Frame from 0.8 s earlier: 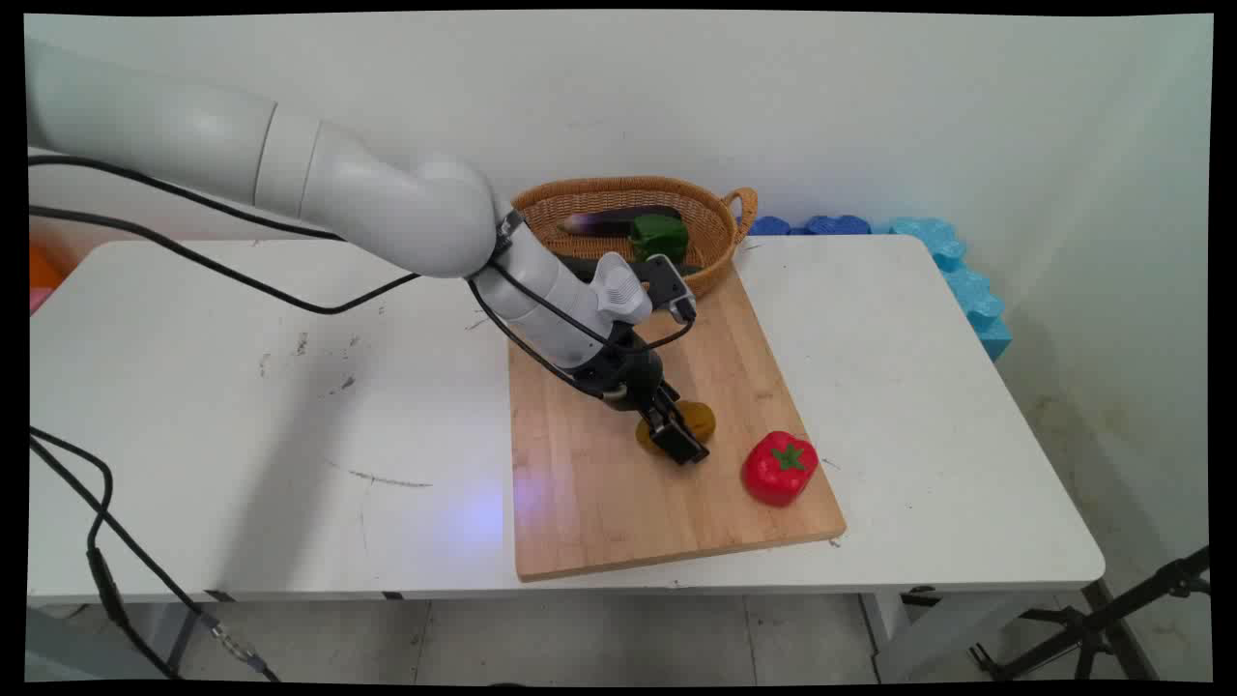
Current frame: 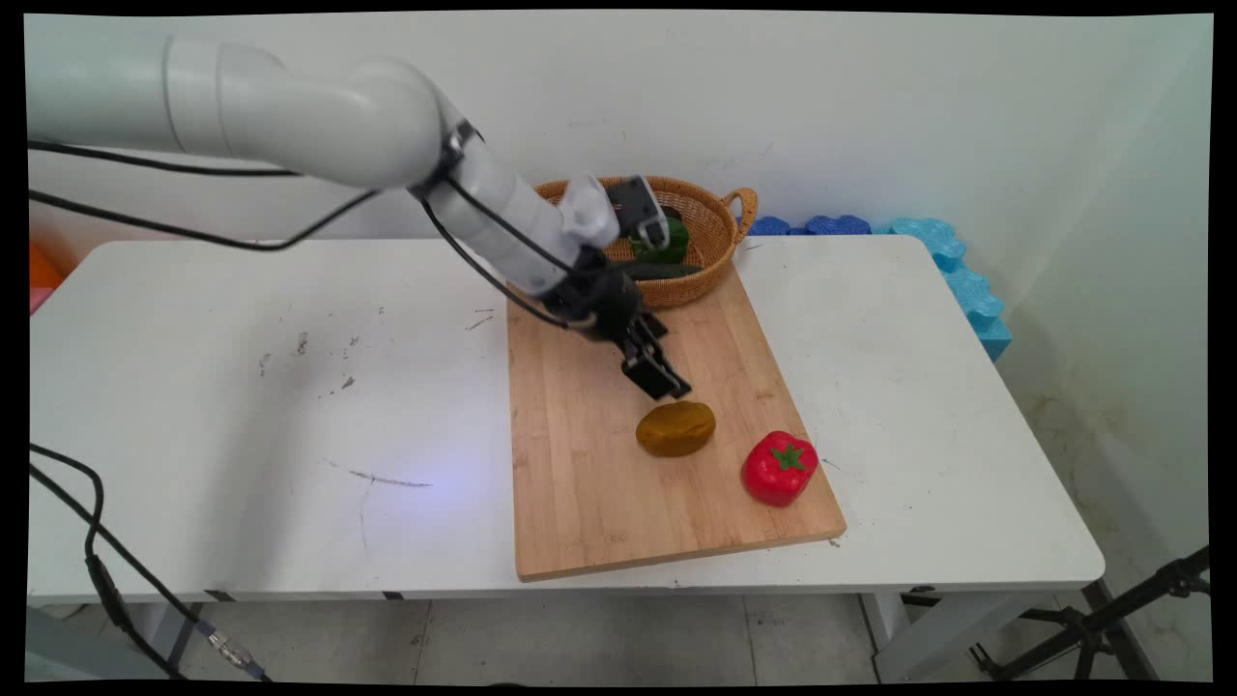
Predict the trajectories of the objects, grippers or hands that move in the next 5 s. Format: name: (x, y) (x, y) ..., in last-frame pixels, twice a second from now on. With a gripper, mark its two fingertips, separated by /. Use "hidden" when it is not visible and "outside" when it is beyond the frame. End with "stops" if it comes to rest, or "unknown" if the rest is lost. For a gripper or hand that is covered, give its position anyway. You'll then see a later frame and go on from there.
dark green cucumber: (588, 269) (588, 269) (588, 269) (588, 269) (588, 269) (591, 264) (595, 259) (600, 247) (603, 228) (601, 234) (601, 263)
black robot gripper: (677, 398)/(661, 338) (641, 349)/(636, 289) (606, 299)/(610, 240) (578, 261)/(588, 204) (575, 274)/(583, 223) (574, 275)/(582, 242) (578, 268)/(584, 247) (584, 258)/(588, 236) (586, 239)/(590, 217) (583, 245)/(586, 222) (583, 276)/(584, 250)

